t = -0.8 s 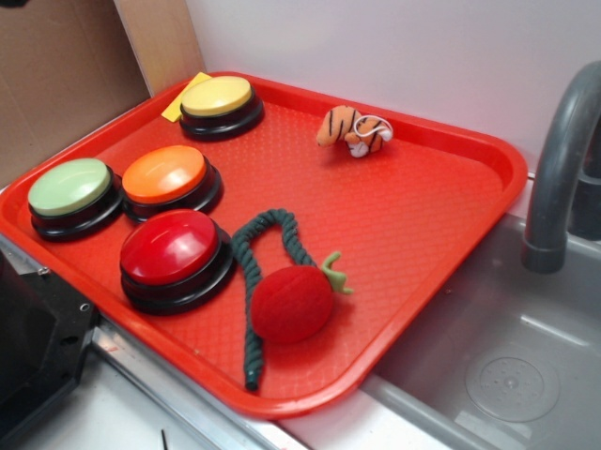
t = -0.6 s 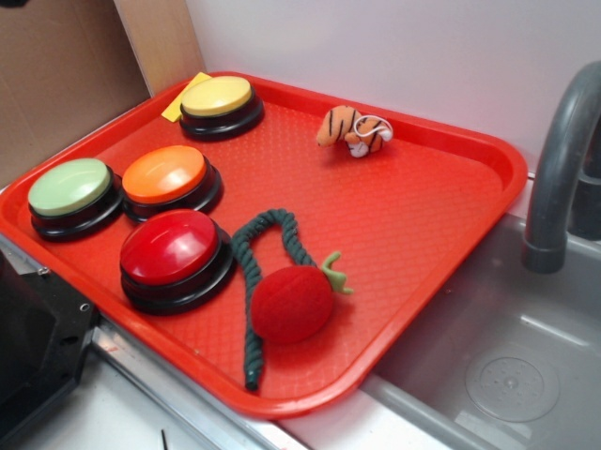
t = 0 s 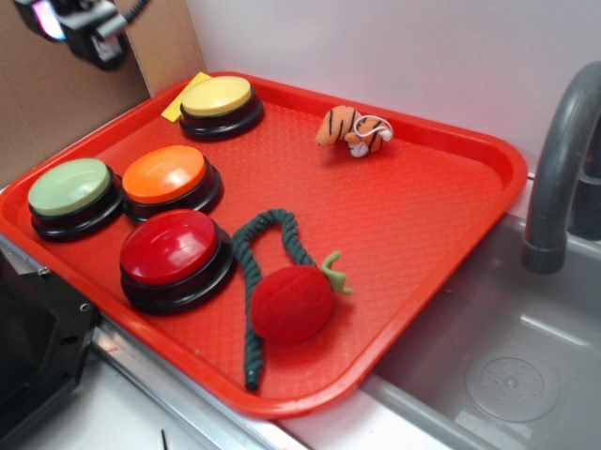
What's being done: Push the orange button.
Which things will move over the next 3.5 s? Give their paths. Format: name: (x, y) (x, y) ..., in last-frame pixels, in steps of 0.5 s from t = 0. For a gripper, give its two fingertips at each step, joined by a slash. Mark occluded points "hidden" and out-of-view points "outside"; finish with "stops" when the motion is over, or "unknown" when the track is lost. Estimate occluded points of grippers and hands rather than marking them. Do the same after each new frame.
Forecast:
robot's right gripper: (69, 35)/(113, 54) (113, 132)/(146, 159) (123, 147)/(155, 174) (130, 154)/(160, 182) (118, 118)/(150, 146) (104, 69)/(138, 94) (103, 54)/(138, 82) (103, 46)/(138, 75)

